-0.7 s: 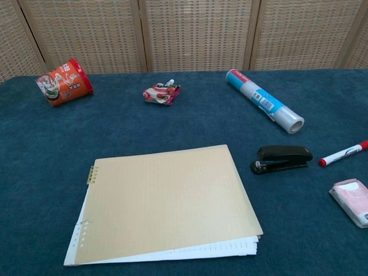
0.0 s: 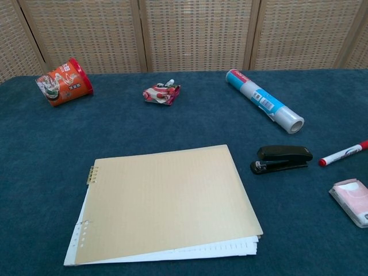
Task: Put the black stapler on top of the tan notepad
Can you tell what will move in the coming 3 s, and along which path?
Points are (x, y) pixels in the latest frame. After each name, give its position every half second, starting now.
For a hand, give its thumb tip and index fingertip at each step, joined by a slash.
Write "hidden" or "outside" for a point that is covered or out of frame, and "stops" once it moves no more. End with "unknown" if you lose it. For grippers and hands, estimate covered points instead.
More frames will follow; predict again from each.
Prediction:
black stapler: (282, 159) (282, 159) (282, 157) (255, 141) (203, 150) (164, 186) (158, 194)
five-fingered robot hand: outside (305, 172)/(270, 131) (290, 174)/(272, 149) (258, 155)/(246, 132) (208, 164)/(192, 141) (181, 201)/(147, 172) (205, 175)/(155, 128)

